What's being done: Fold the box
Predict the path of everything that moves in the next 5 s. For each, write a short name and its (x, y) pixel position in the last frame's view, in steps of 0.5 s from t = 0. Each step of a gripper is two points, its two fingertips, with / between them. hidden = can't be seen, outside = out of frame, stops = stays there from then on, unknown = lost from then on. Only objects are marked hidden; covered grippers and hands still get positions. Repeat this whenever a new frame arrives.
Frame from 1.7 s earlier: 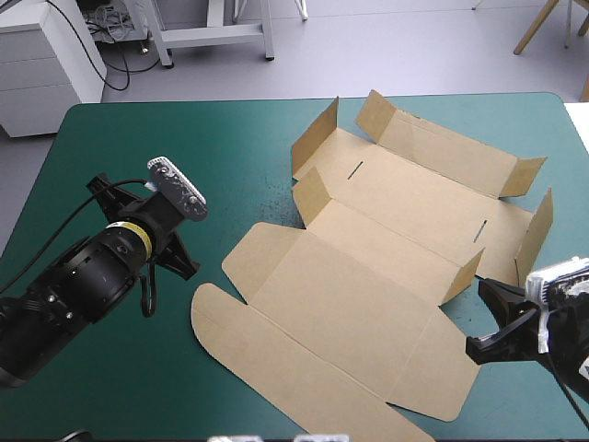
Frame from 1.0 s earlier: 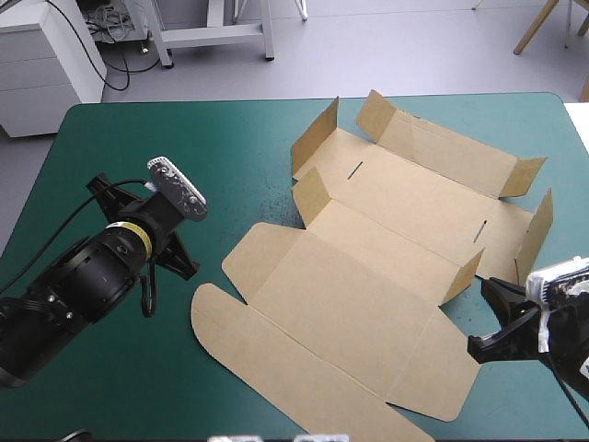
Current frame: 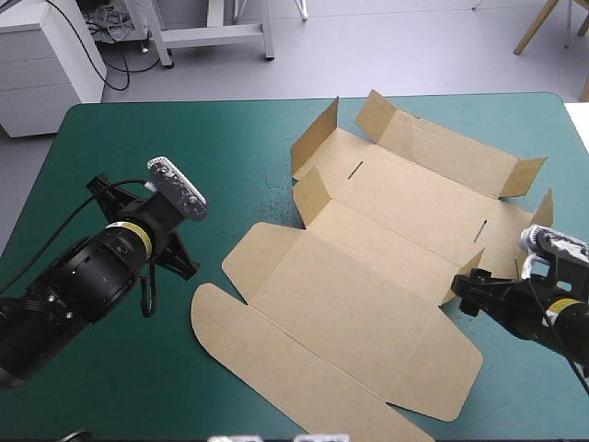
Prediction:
brown cardboard box: (377, 268) (377, 268) (377, 268) (376, 270) (373, 273) (368, 278) (362, 285) (330, 292) (299, 307) (295, 298) (294, 298)
right gripper: (456, 285)/(476, 273) (446, 276)/(474, 274) (436, 268)/(472, 276) (440, 263)/(466, 270) (446, 260)/(459, 263) (426, 241)/(433, 240) (392, 213)/(397, 209) (345, 210)/(346, 204) (306, 229)/(306, 223) (295, 221)/(295, 215) (317, 216)/(330, 202)

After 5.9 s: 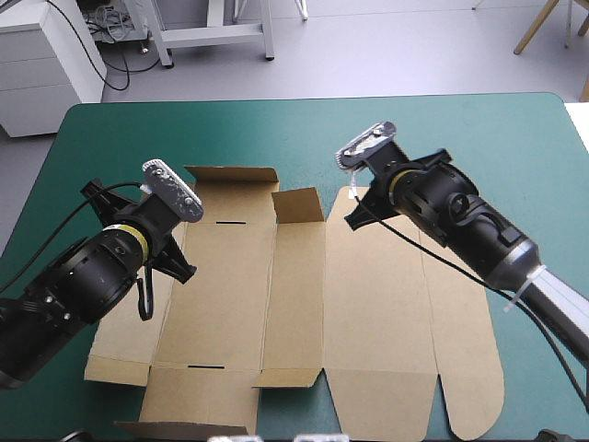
brown cardboard box: (294, 302) (294, 302) (294, 302) (294, 302) (294, 302) (294, 302) (294, 302) (295, 302) (301, 302) (311, 300) (321, 299)
left gripper: (129, 192)/(184, 243) (152, 188)/(189, 226) (153, 194)/(169, 225) (122, 217)/(115, 248) (92, 240)/(60, 271) (94, 268)/(52, 298) (140, 294)/(103, 319) (166, 302)/(139, 316) (173, 290)/(159, 295) (187, 261)/(178, 262) (201, 231)/(197, 229)
right gripper: (364, 208)/(404, 179) (426, 218)/(482, 192) (462, 225)/(527, 201) (458, 229)/(524, 203) (455, 232)/(522, 206) (452, 234)/(520, 208) (452, 235)/(519, 208) (450, 236)/(517, 209) (448, 236)/(516, 209) (448, 234)/(516, 208) (447, 231)/(517, 207)

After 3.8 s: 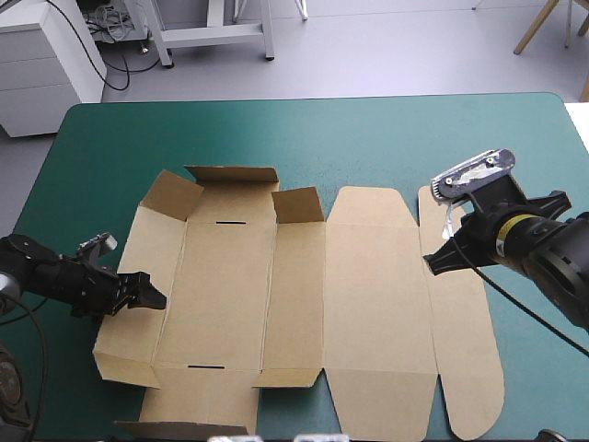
brown cardboard box: (296, 302) (306, 301) (316, 300) (322, 298) (320, 296) (292, 296) (304, 286) (303, 291) (303, 295) stops
left gripper: (167, 304)/(150, 310) (180, 275)/(169, 277) (194, 245)/(188, 245) (223, 218)/(221, 215) (275, 195)/(275, 190) (271, 186)/(271, 182) (277, 182)/(277, 177) (271, 192)/(271, 188) (268, 200)/(268, 195) (273, 203)/(273, 198) (274, 203)/(274, 199)
right gripper: (448, 238)/(515, 210) (448, 235)/(516, 209) (447, 233)/(517, 208) (449, 228)/(520, 206) (455, 221)/(527, 202) (457, 218)/(530, 202) (457, 214)/(531, 198) (450, 160)/(523, 147) (440, 108)/(510, 97) (423, 85)/(489, 76) (408, 113)/(468, 108)

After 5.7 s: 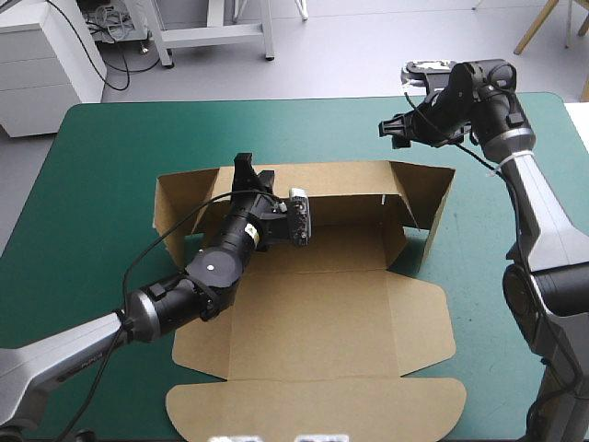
brown cardboard box: (308, 296) (306, 296) (305, 296) (305, 297) (306, 298) (308, 299) (303, 301) (301, 305) stops
left gripper: (273, 203)/(273, 198) (272, 203)/(272, 198) (272, 203)/(272, 198) (273, 203)/(273, 199) (276, 204)/(276, 200) (280, 205)/(280, 201) (280, 206)/(280, 200) (290, 233)/(296, 190) (306, 265)/(313, 187) (325, 286)/(321, 205) (244, 201)/(194, 148)
right gripper: (395, 143)/(450, 138) (408, 180)/(456, 176) (411, 215)/(449, 207) (400, 235)/(434, 220) (383, 244)/(420, 223) (378, 239)/(416, 219) (378, 230)/(397, 222) (377, 227)/(388, 223) stops

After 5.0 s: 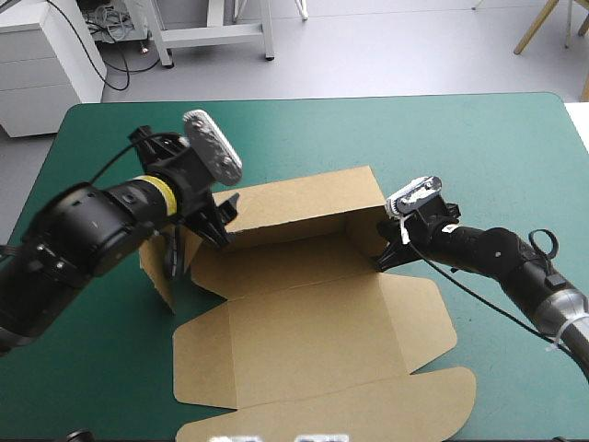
brown cardboard box: (302, 309) (325, 309) (339, 306) (341, 301) (350, 294) (346, 290) (345, 288) (345, 288) (345, 288) (350, 290) (381, 279)
left gripper: (238, 195)/(186, 145) (133, 180)/(107, 154) (98, 182)/(87, 166) (92, 182)/(80, 166) (85, 186)/(70, 169) (85, 186)/(70, 169) (85, 188)/(70, 172) (86, 191)/(69, 174) (87, 192)/(69, 175) (87, 195)/(70, 177) (94, 219)/(80, 205)
right gripper: (376, 227)/(386, 223) (400, 227)/(409, 224) (414, 221)/(423, 219) (411, 208)/(420, 207) (396, 185)/(411, 182) (398, 175)/(436, 166) (410, 170)/(454, 160) (398, 194)/(438, 184) (387, 212)/(422, 203) (399, 203)/(410, 200) (432, 183)/(442, 180)

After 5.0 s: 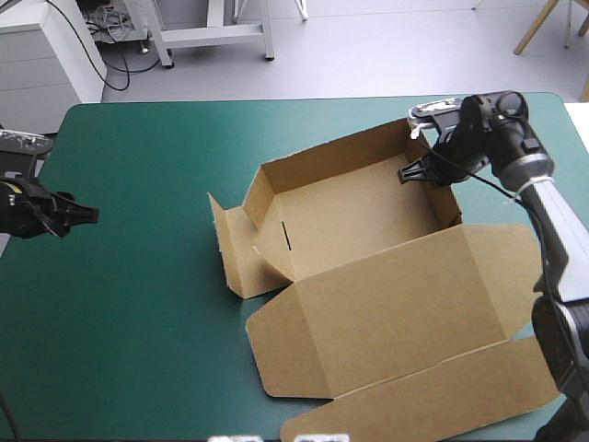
brown cardboard box: (382, 281) (384, 263) (384, 253) (381, 247) (380, 247) (387, 239) (377, 216) (356, 183) (346, 165) (347, 181) (341, 226)
left gripper: (90, 215)/(75, 200) (133, 242)/(128, 234) (173, 236)/(169, 228) (207, 218)/(204, 210) (232, 206)/(230, 198) (245, 195)/(243, 187) (253, 183)/(252, 175) (264, 147)/(247, 137) (264, 109)/(231, 105) (256, 109)/(237, 109) (257, 136)/(244, 136)
right gripper: (431, 185)/(440, 182) (449, 161)/(458, 158) (459, 149)/(468, 146) (463, 143)/(473, 141) (462, 142)/(471, 139) (464, 140)/(473, 137) (441, 125)/(451, 122) (426, 105)/(435, 102) (424, 91)/(433, 89) (425, 101)/(434, 100) (409, 132)/(418, 130)

